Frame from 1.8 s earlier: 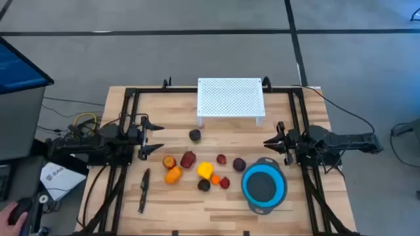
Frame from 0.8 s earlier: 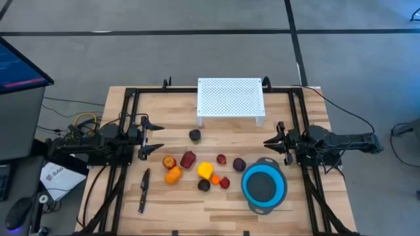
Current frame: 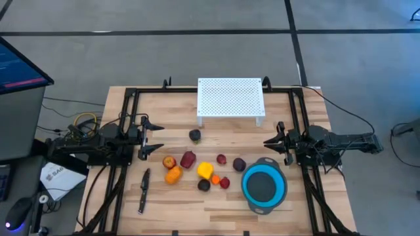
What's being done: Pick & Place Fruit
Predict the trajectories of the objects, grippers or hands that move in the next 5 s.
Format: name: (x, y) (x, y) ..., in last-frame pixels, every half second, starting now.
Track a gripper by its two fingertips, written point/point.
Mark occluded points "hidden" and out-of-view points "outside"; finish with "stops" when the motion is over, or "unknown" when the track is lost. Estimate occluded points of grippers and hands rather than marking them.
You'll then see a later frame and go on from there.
blue and grey colander: (264, 186) (264, 186) (264, 186) (264, 186) (261, 187) (257, 188) (250, 180) (234, 141) (218, 102) (212, 86) (213, 86)
robot's right gripper: (264, 145)/(263, 143) (264, 143)/(264, 141) (267, 150)/(266, 148) (252, 159)/(252, 157) (255, 165)/(254, 155) (256, 170)/(256, 169) (246, 161)/(245, 160) (227, 94)/(227, 94) (226, 87)/(228, 88) (228, 84)/(230, 85) (226, 82)/(232, 82)

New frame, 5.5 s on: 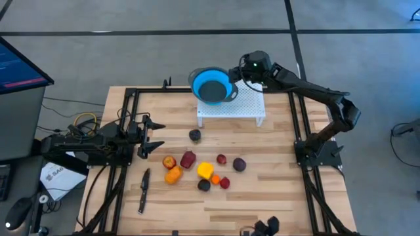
dark purple plum: (240, 165) (240, 165) (240, 165) (240, 165) (240, 165) (233, 166) (223, 169) (215, 167) (209, 162) (203, 157) (200, 155)
robot's left gripper: (166, 127)/(165, 142) (166, 127)/(165, 142) (166, 127)/(164, 141) (165, 126)/(164, 141) (167, 127)/(165, 141) (169, 129)/(167, 143) (170, 144)/(164, 161) (179, 161)/(172, 179) (196, 160)/(192, 178) (194, 159)/(191, 178) (201, 153)/(202, 168)
robot's right gripper: (231, 69)/(237, 67) (243, 92)/(249, 88) (240, 159)/(242, 154) (239, 167)/(241, 157) (235, 171)/(237, 156) (231, 179)/(232, 169) (225, 175)/(221, 163) (204, 169)/(200, 156) (200, 161)/(197, 149) stops

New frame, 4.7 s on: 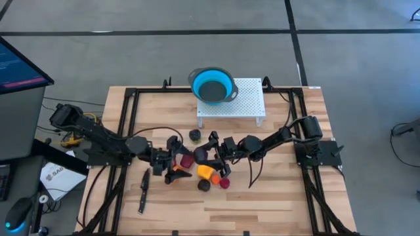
dark purple plum: (200, 155) (200, 155) (199, 155) (199, 153) (191, 149) (182, 144) (187, 144) (186, 145) (191, 148) (205, 153) hidden
robot's left gripper: (195, 154)/(194, 173) (206, 147)/(209, 161) (203, 149)/(206, 160) (202, 148)/(205, 159) (189, 141)/(190, 156) (190, 139)/(185, 151) (194, 139)/(189, 150) (194, 139)/(189, 149) (195, 128)/(189, 143) (185, 122)/(187, 137) (183, 126)/(186, 140)
robot's right gripper: (200, 161)/(197, 149) (199, 161)/(196, 149) (199, 160)/(196, 149) (199, 158)/(195, 145) (197, 155)/(193, 140) (194, 160)/(197, 144) (186, 151)/(187, 137) (184, 148)/(185, 137) (188, 156)/(189, 146) (206, 142)/(210, 131) (207, 84)/(214, 78)

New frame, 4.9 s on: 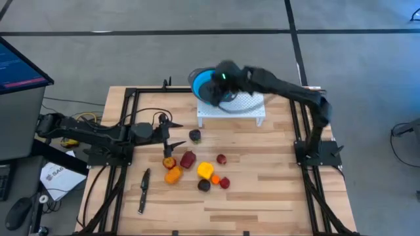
robot's right gripper: (209, 90)/(216, 82) (207, 88)/(214, 83) (206, 90)/(213, 83) (205, 89)/(213, 82) (203, 90)/(212, 82) (201, 88)/(211, 79) (211, 91)/(221, 77) (217, 141)/(220, 127) (226, 169)/(233, 157) (219, 163)/(228, 154) (220, 158)/(227, 151)

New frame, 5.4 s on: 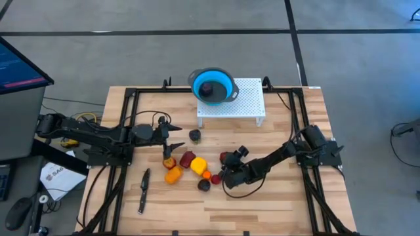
small dark red fruit: (224, 157) (219, 147) (214, 128) (209, 89) (211, 87) (214, 88) (216, 89) (220, 90) hidden (221, 90) (221, 90)
robot's left gripper: (182, 129)/(185, 142) (182, 129)/(185, 142) (183, 129)/(185, 142) (183, 129)/(185, 142) (183, 129)/(185, 142) (183, 129)/(185, 142) (183, 129)/(185, 142) (183, 129)/(185, 142) (183, 129)/(185, 142) (184, 139)/(184, 153) (194, 154)/(191, 168)
robot's right gripper: (221, 159)/(225, 153) (218, 166)/(222, 159) (210, 126)/(214, 118) (213, 90)/(218, 84) (215, 88)/(221, 83) (216, 87)/(222, 82) (216, 87)/(222, 81) (215, 86)/(222, 80) (211, 83)/(218, 74) (207, 144)/(209, 132) (223, 167)/(228, 158)

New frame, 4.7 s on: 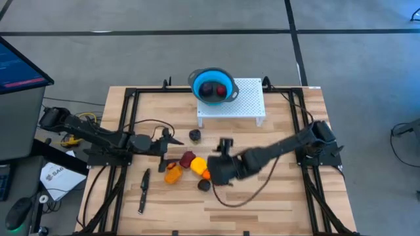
yellow bell pepper: (199, 166) (199, 165) (199, 165) (199, 165) (198, 163) (198, 162) (199, 149) (199, 144) stops
robot's left gripper: (184, 146)/(183, 160) (202, 159)/(198, 175) (205, 157)/(200, 173) (204, 158)/(200, 171) (203, 155)/(199, 171) (203, 156)/(200, 169) (203, 140)/(201, 153) (202, 134)/(199, 147) stops
robot's right gripper: (212, 163)/(214, 152) (225, 171)/(230, 162) (219, 173)/(224, 164) (219, 173)/(223, 164) (218, 173)/(223, 164) (218, 172)/(223, 162) (221, 170)/(226, 160) (207, 166)/(214, 152) (209, 152)/(216, 141) (202, 152)/(208, 141) (198, 145)/(203, 134)

